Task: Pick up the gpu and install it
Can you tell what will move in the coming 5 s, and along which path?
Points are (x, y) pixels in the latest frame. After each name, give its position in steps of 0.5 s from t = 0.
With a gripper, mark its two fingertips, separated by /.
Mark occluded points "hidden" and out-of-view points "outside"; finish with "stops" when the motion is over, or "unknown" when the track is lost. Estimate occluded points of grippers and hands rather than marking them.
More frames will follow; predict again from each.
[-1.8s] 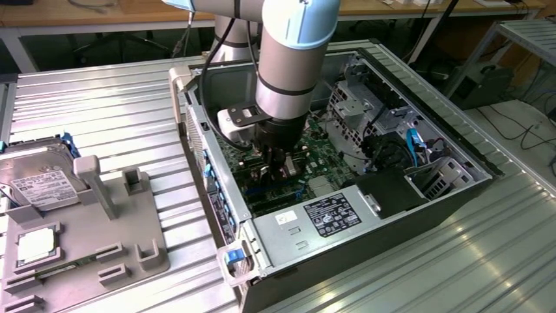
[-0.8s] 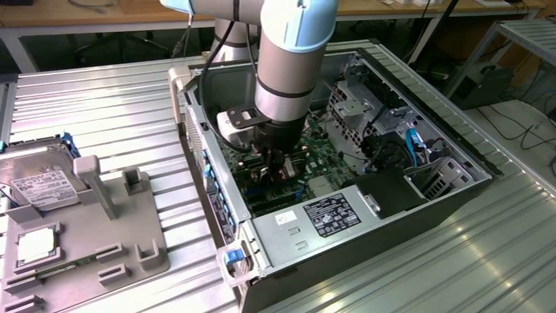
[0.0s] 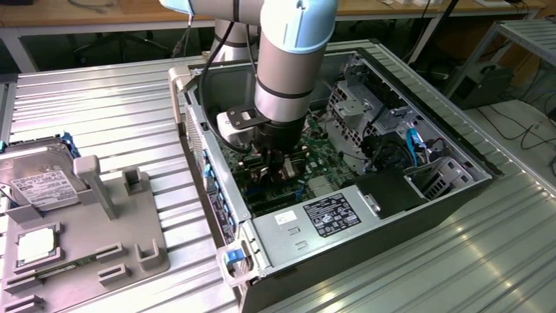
gripper: (265, 175)/(269, 183) (265, 172)/(270, 182) (266, 167)/(272, 178) (268, 161)/(274, 172) (270, 154)/(276, 165) (271, 151)/(278, 162) (273, 153)/(276, 159) stops

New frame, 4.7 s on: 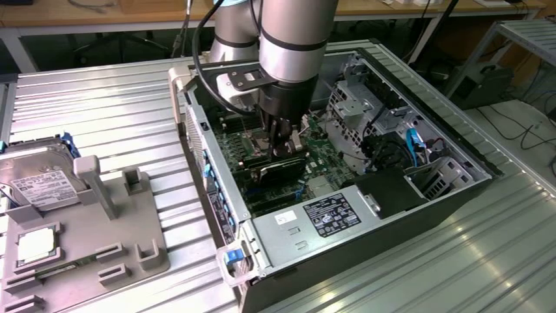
gripper: (274, 156)/(274, 156) (273, 157)/(273, 157) (265, 159)/(265, 159) (262, 160)/(262, 160) (259, 163)/(259, 163) (257, 163)/(257, 163) (254, 164)/(255, 164) (253, 165)/(253, 166) (250, 167)/(251, 167) stops

